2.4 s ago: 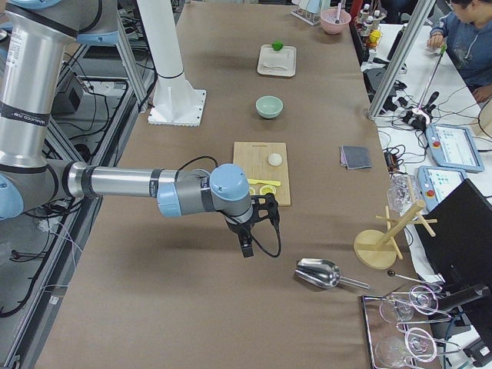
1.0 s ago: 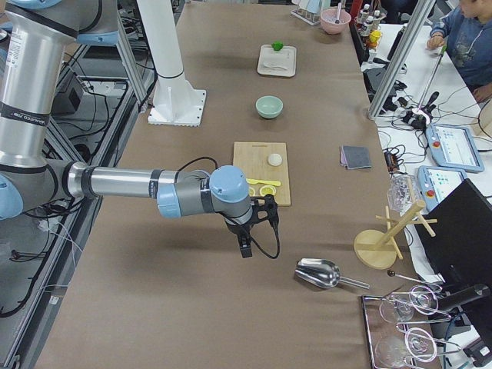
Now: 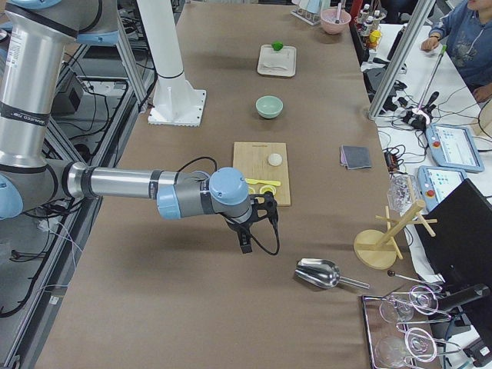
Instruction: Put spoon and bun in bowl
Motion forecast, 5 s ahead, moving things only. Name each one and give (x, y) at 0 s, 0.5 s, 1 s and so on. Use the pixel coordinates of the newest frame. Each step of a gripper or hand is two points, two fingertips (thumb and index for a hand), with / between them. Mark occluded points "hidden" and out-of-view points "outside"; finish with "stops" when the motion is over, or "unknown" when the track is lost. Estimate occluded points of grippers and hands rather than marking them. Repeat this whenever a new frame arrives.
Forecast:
robot's left gripper: outside outside outside outside/(276, 4) (280, 21)/(280, 27) (280, 47)/(281, 54) (278, 62)/(278, 69) (276, 66)/(276, 72) (276, 69)/(276, 71) (279, 69)/(279, 71) (280, 77)/(280, 78)
robot's right gripper: (243, 219)/(248, 246) (242, 217)/(247, 243) (246, 210)/(250, 237) (256, 193)/(259, 219) (272, 161)/(275, 182) (272, 142)/(276, 161) (274, 141)/(278, 159) (275, 140)/(279, 158) (276, 140)/(280, 158) (279, 141)/(283, 158) (281, 146)/(285, 162)

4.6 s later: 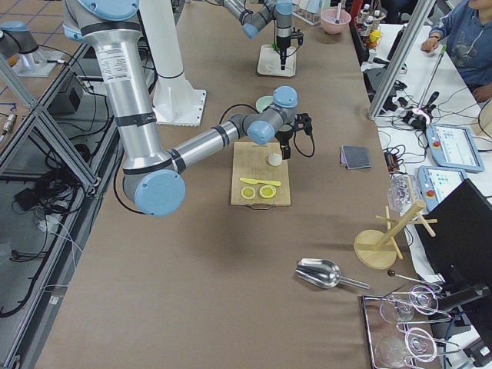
white bun: (274, 159) (274, 159) (274, 159) (274, 159) (275, 158) (277, 144) (273, 129) (269, 114) (267, 105) stops
white spoon: (274, 66) (275, 78) (275, 87) (275, 96) (275, 105) hidden hidden hidden (276, 106) stops
robot's left gripper: (281, 70)/(281, 72) (279, 80)/(279, 81) (278, 94)/(278, 95) (275, 99)/(275, 101) (279, 88)/(281, 93) (294, 54)/(298, 57) (291, 30)/(292, 35) (288, 28)/(288, 33) (288, 27)/(288, 33) (290, 9)/(286, 17) outside/(281, 4)
robot's right gripper: (280, 142)/(285, 159) (280, 147)/(284, 163) (276, 149)/(281, 165) (274, 152)/(278, 167) (274, 156)/(276, 165) (276, 141)/(277, 146) (274, 100)/(274, 103) (270, 94)/(270, 103) (274, 108)/(275, 123) (285, 156)/(290, 174) (280, 208)/(288, 230)

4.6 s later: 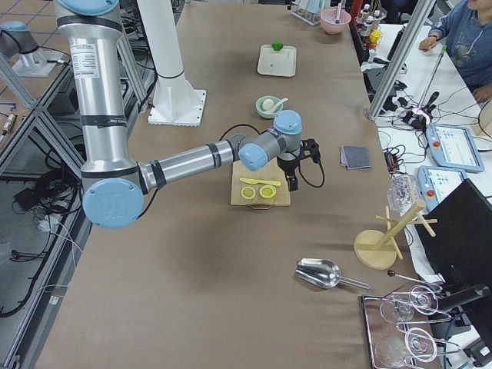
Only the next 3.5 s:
hand on the left: (430, 48)/(422, 50) (430, 48)/(423, 51) (431, 49)/(424, 51) (431, 50)/(424, 52) (439, 46)/(432, 49) (448, 43)/(440, 45) (454, 39)/(446, 42) (454, 31)/(447, 34)
hand on the right: (474, 92)/(476, 100) (474, 92)/(476, 100) (474, 92)/(476, 100) (474, 92)/(476, 100) (468, 71)/(467, 78) (461, 48)/(457, 54) (454, 28)/(448, 32) (453, 21)/(448, 25)
robot's left gripper: (289, 5)/(285, 12) outside/(279, 3) outside/(273, 2) outside stops
robot's right gripper: (285, 170)/(291, 189) (278, 219)/(286, 242) (271, 233)/(279, 258) (268, 232)/(276, 257) (262, 229)/(269, 255) (260, 229)/(267, 254) (261, 236)/(268, 262) (265, 232)/(271, 258)

